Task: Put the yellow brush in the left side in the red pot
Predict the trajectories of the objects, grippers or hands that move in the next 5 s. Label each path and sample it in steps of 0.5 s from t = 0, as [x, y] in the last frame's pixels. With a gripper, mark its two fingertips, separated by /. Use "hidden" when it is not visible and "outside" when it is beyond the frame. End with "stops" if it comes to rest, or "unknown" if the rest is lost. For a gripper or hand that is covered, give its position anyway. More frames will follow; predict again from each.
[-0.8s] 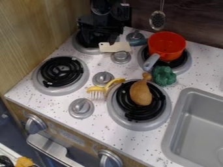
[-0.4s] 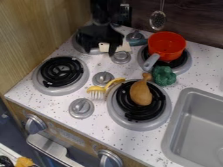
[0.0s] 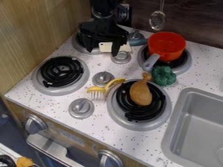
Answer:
yellow brush: [105, 88] [105, 88] [105, 88] [105, 88] [105, 88] [105, 88] [101, 87] [97, 83] [99, 74] [126, 47] [145, 40]
black robot gripper: [90, 52]/[114, 56] [90, 68]/[115, 74] [92, 78]/[116, 86] [93, 83]/[115, 95] [93, 84]/[113, 97] [91, 85]/[111, 98] [89, 89]/[104, 99] [90, 88]/[99, 95] [92, 80]/[101, 87] [118, 52]/[128, 59] [137, 44]/[147, 51]

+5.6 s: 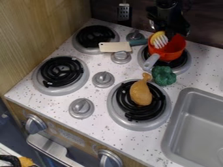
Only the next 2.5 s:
yellow brush: [167, 33] [167, 36] [168, 38] stops
black robot gripper: [161, 34]/[169, 41] [158, 34]/[171, 41] [154, 34]/[173, 42] [148, 36]/[168, 46] [136, 39]/[159, 49] [118, 43]/[143, 52]

